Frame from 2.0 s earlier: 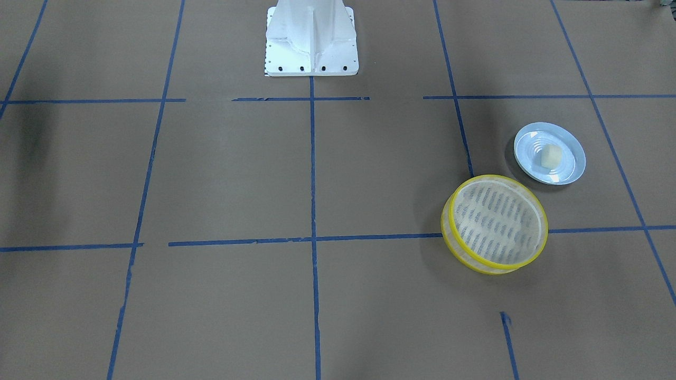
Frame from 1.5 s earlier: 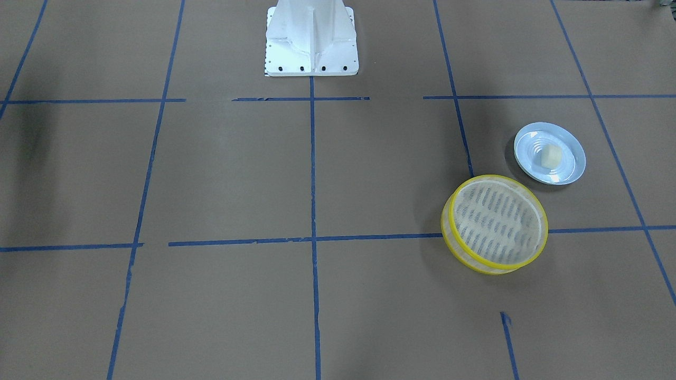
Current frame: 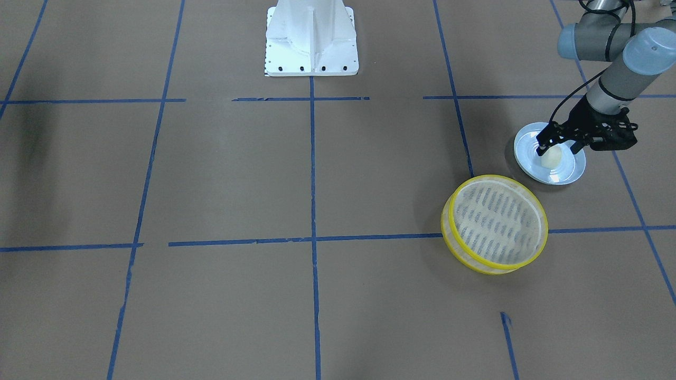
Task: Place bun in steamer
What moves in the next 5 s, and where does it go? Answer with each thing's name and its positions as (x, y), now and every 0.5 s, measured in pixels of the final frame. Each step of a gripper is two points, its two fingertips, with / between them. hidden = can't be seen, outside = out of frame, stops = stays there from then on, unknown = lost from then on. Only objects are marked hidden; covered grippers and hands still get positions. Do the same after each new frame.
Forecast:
white bun: (550, 156) (550, 156) (550, 156) (550, 156) (550, 157) (555, 152) (559, 147) (564, 141) (563, 163) (558, 185) (519, 206)
robot's left gripper: (572, 152)/(540, 153) (568, 153)/(536, 155) (566, 154)/(535, 155) (561, 155)/(537, 156) (556, 156)/(541, 157) (551, 156)/(547, 157) (554, 144)/(548, 144) (563, 140)/(557, 139) (578, 157)/(571, 157) (542, 187)/(533, 187) (505, 211)/(496, 211)

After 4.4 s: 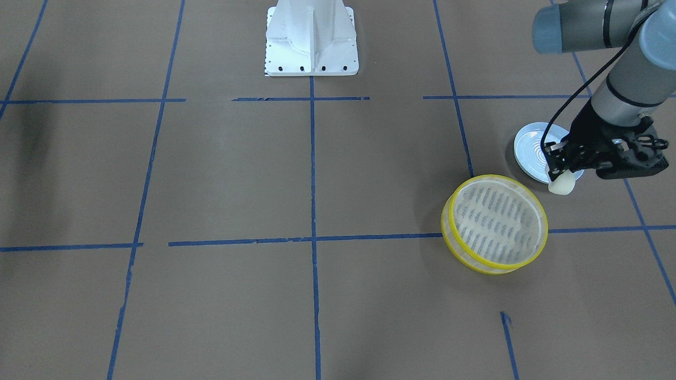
white bun: (562, 183) (523, 203) (498, 217) stops
robot's left gripper: (548, 184)/(539, 184) (506, 210)/(497, 211) (504, 213)/(492, 214) (509, 217)/(490, 217) (526, 210)/(486, 209) (627, 179)/(579, 178) outside outside outside outside outside

